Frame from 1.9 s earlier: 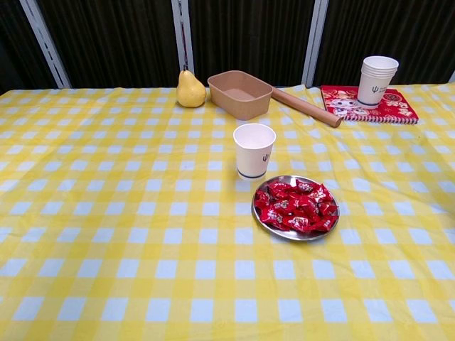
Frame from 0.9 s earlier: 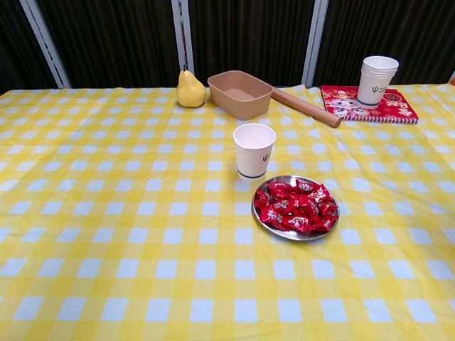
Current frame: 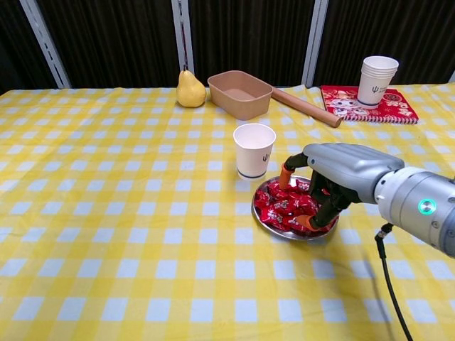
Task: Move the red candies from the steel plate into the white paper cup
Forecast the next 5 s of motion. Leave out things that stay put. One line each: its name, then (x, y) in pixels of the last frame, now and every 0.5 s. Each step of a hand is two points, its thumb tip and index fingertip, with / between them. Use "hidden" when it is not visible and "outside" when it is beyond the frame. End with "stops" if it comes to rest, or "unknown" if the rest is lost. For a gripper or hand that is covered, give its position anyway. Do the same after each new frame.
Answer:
red wrapped candy: (306, 205) (306, 205) (307, 205) (307, 206) (308, 205) (313, 204) (318, 206) (304, 193) (286, 162) (258, 135) hidden
red wrapped candy: (296, 223) (296, 223) (296, 223) (294, 220) (294, 221) (295, 221) (297, 222) (291, 224) (287, 225) stops
robot hand: (296, 220)/(283, 188) (300, 215)/(288, 186) (298, 217)/(293, 198) (298, 213)/(295, 202) (301, 212)/(296, 202) (310, 212)/(303, 199) (315, 212)/(311, 205) (300, 199)/(297, 193) (283, 169)/(279, 165) (255, 142)/(252, 137) (242, 132)/(237, 122)

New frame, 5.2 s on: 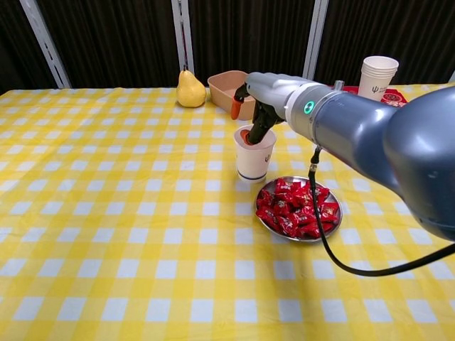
red wrapped candy: (282, 208) (282, 208) (282, 208) (282, 209) (283, 208) (282, 201) (275, 165) (259, 130) (255, 134) (259, 143) (261, 146)
red wrapped candy: (267, 216) (267, 216) (267, 216) (267, 216) (265, 212) (262, 207) (264, 210) stops
robot hand: (241, 132)/(234, 119) (259, 170)/(247, 146) (283, 211)/(268, 183) (292, 226)/(277, 197) (285, 222)/(278, 206) (277, 212)/(274, 204) (269, 177)/(267, 169) (253, 142)/(251, 136) (248, 141)/(246, 133) (249, 140)/(243, 128) (283, 167)/(273, 147)

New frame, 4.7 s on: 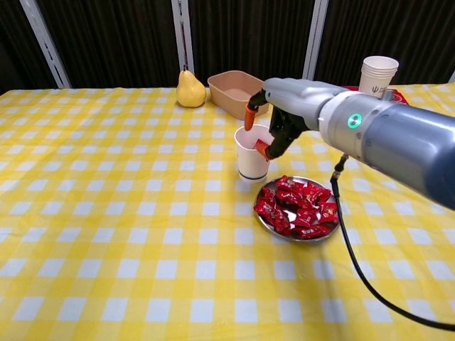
red wrapped candy: (308, 195) (308, 195) (308, 195) (304, 198) (299, 201) (292, 202) (288, 203) (286, 199) (278, 165) (261, 127) hidden
robot hand: (256, 144)/(247, 130) (302, 183)/(289, 158) (317, 203)/(305, 176) (313, 209)/(306, 188) (306, 210)/(302, 194) (297, 212)/(294, 196) (291, 214)/(288, 200) (289, 210)/(285, 196) (281, 174)/(277, 162) (264, 134)/(261, 124) (257, 129)/(251, 122)

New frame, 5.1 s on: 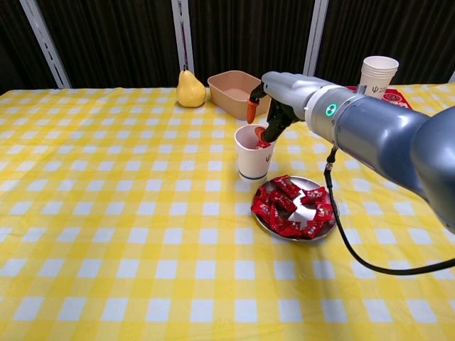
red wrapped candy: (276, 220) (276, 220) (276, 220) (276, 220) (275, 218) (275, 217) (283, 209) (289, 197) (290, 185) (283, 141) (267, 130)
red wrapped candy: (262, 196) (262, 196) (262, 196) (262, 196) (263, 197) (268, 198) (271, 200) stops
red wrapped candy: (261, 210) (261, 210) (261, 210) (261, 210) (260, 208) (261, 207) (267, 214) (269, 217) stops
robot hand: (256, 129)/(250, 123) (272, 159)/(262, 146) (286, 206)/(274, 187) (288, 232)/(274, 202) (278, 230)/(267, 200) (279, 229)/(271, 202) (280, 218)/(276, 209) (283, 207)/(279, 205) (284, 196)/(281, 195) (274, 151)/(272, 150) (260, 139)/(257, 138)

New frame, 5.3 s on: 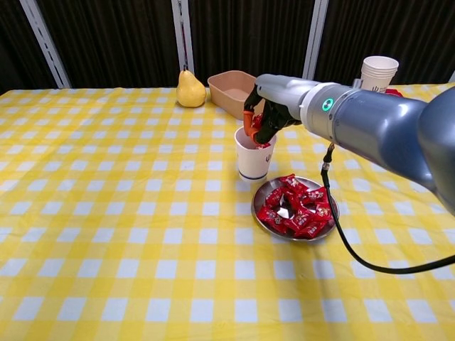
red wrapped candy: (258, 123) (254, 144) stops
red wrapped candy: (274, 198) (274, 198) (274, 198) (274, 198) (274, 198) (275, 201) (274, 208) (269, 210) (274, 217) (281, 198) (281, 158)
red wrapped candy: (269, 217) (269, 217) (269, 217) (269, 217) (269, 217) (270, 217) (271, 219) (272, 220) (269, 223) (274, 205) (275, 166)
robot hand: (251, 132)/(248, 131) (249, 137)/(240, 124) (271, 154)/(260, 138) (306, 189)/(291, 169) (297, 205)/(283, 183) (293, 212)/(281, 191) (290, 217)/(280, 200) (283, 220)/(274, 203) (279, 226)/(277, 215) (284, 207)/(283, 196) (284, 168)/(284, 157)

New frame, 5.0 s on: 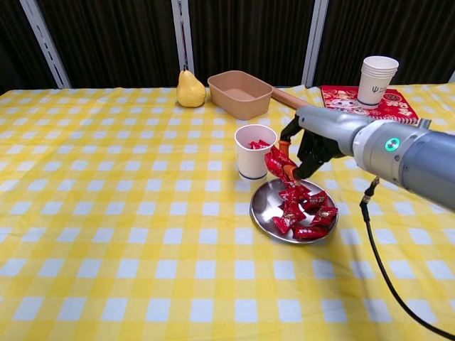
red wrapped candy: (281, 158) (266, 118) (252, 124) (249, 132) (250, 135) stops
red wrapped candy: (275, 166) (260, 126) (247, 131) (249, 142) (253, 143) stops
robot hand: (284, 168)/(284, 157) (269, 126)/(269, 117) (256, 133)/(255, 124) (256, 134)/(255, 126) (259, 131)/(255, 122) (275, 140)/(266, 122) (311, 205)/(296, 174) (314, 224)/(298, 189) (315, 225)/(303, 197) (316, 227)/(305, 204) (316, 226)/(305, 202)

